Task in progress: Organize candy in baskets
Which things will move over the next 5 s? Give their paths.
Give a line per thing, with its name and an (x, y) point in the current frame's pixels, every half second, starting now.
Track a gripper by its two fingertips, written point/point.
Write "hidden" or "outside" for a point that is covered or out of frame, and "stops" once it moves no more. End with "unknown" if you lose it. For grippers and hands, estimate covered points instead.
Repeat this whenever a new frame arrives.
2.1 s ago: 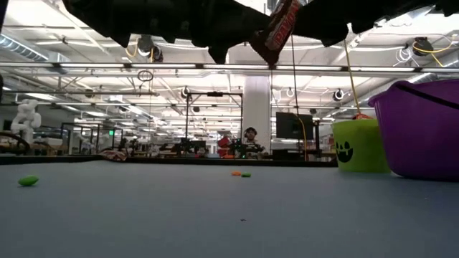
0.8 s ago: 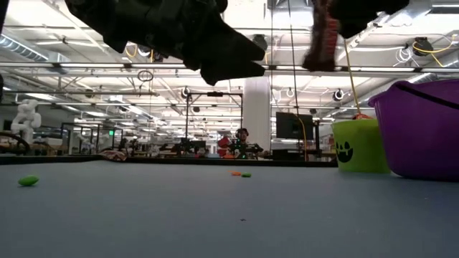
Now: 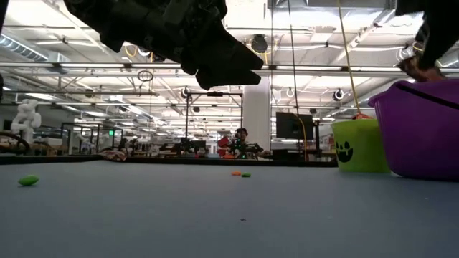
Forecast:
brown wrapped candy bar: (113, 156) (113, 156) (113, 156) (113, 156) (113, 156) (113, 156) (114, 156) (115, 156) (116, 157) (116, 157) (127, 145)
robot's left gripper: (259, 79)/(260, 64) (246, 83)/(253, 71) (171, 109)/(181, 111) (137, 125)/(144, 132) (113, 142)/(116, 149) (112, 147)/(113, 158) (114, 156)/(116, 161) (121, 153)/(121, 154) (123, 148)/(125, 152) (112, 155)/(116, 163) (124, 149)/(124, 149)
robot's right gripper: (423, 69)/(423, 69) (411, 53)/(405, 63) (319, 7)/(311, 18) (275, 65)/(277, 60) (271, 81)/(273, 78) (270, 102)/(272, 97) stops

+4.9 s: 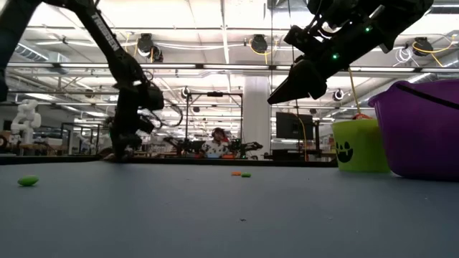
brown wrapped candy bar: (115, 156) (175, 102) (235, 48) (254, 37) (257, 37) (313, 33) hidden hidden hidden hidden hidden
robot's left gripper: (117, 155)/(118, 156) (184, 98)/(184, 98) (238, 38)/(238, 38) (253, 38)/(253, 38) (251, 42)/(252, 36) (232, 66)/(230, 55) (236, 67)/(235, 56) (237, 66)/(237, 55) (194, 102)/(191, 90) (48, 111)/(39, 90) outside
robot's right gripper: (269, 101)/(271, 97) (262, 93)/(266, 93) (250, 64)/(254, 70) (248, 55)/(249, 57) (249, 56)/(250, 57) (303, 43)/(302, 45) (417, 81)/(415, 85) (414, 73)/(408, 84) (339, 38)/(327, 52) (312, 58)/(303, 63) (308, 77)/(298, 80)

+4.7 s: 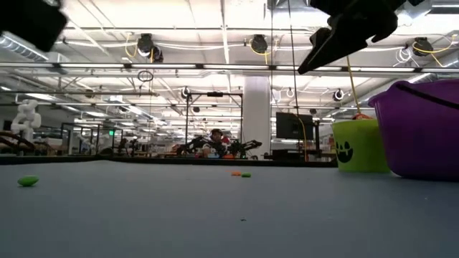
brown and red candy bar: hidden hidden hidden hidden (158, 41) (185, 42) (229, 44) (276, 47) (323, 51) (370, 55) hidden
robot's left gripper: outside outside outside outside (100, 73)/(97, 70) (224, 22)/(224, 18) (246, 35)/(247, 32) (252, 29)/(255, 23) (243, 15)/outside (221, 47)/(218, 28) (228, 54)/(229, 38)
robot's right gripper: (309, 67)/(300, 71) (308, 78)/(298, 81) (307, 78)/(298, 81) (308, 77)/(299, 81) (300, 68)/(289, 78) (252, 44)/(238, 62) (250, 26)/(232, 45) (243, 37)/(239, 41) (300, 32)/(293, 39) (367, 45)/(363, 51) (412, 84)/(410, 86)

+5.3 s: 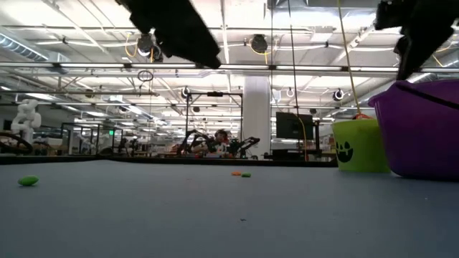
red candy packet: hidden hidden hidden hidden hidden hidden hidden (155, 68) (240, 45) (245, 52) (251, 52)
robot's left gripper: (219, 65)/(217, 51) (111, 81)/(77, 46) outside outside outside outside outside (175, 63)/(175, 63) (240, 43)/(240, 43) (243, 46)/(243, 46) (246, 41)/(248, 40)
robot's right gripper: (407, 79)/(402, 85) (335, 16)/(324, 33) (311, 39)/(300, 49) (313, 52)/(300, 60) (314, 54)/(301, 63) (316, 57)/(303, 65) (318, 58)/(305, 67) (307, 24)/(292, 48) (282, 20)/(271, 49) (256, 27)/(254, 56) (246, 45)/(246, 51)

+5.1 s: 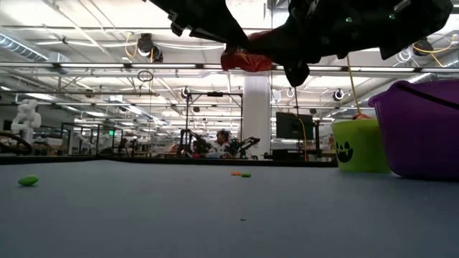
red candy packet: (252, 52) (290, 47) hidden hidden hidden hidden hidden hidden hidden hidden hidden
robot's left gripper: (246, 41)/(248, 40) (234, 18)/(234, 7) (232, 34)/(232, 26) (235, 33)/(236, 24) (238, 43)/(240, 35) (242, 49)/(245, 42) (250, 64)/(249, 59) (232, 73)/(231, 68) (181, 58)/(178, 50) (146, 69)/(144, 62) (136, 71)/(134, 63)
robot's right gripper: (247, 49)/(247, 50) (282, 45)/(282, 47) outside outside outside outside (404, 4)/(390, 16) (347, 38)/(347, 38) (352, 53)/(352, 53) (354, 58)/(354, 58) (356, 66)/(356, 66)

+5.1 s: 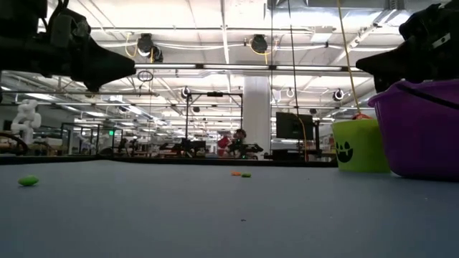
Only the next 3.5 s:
robot's left gripper: (135, 69)/(133, 62) (127, 73)/(125, 66) (118, 63)/(110, 54) stops
robot's right gripper: (358, 64)/(357, 64) (363, 64)/(363, 64) (368, 64)/(367, 65) stops

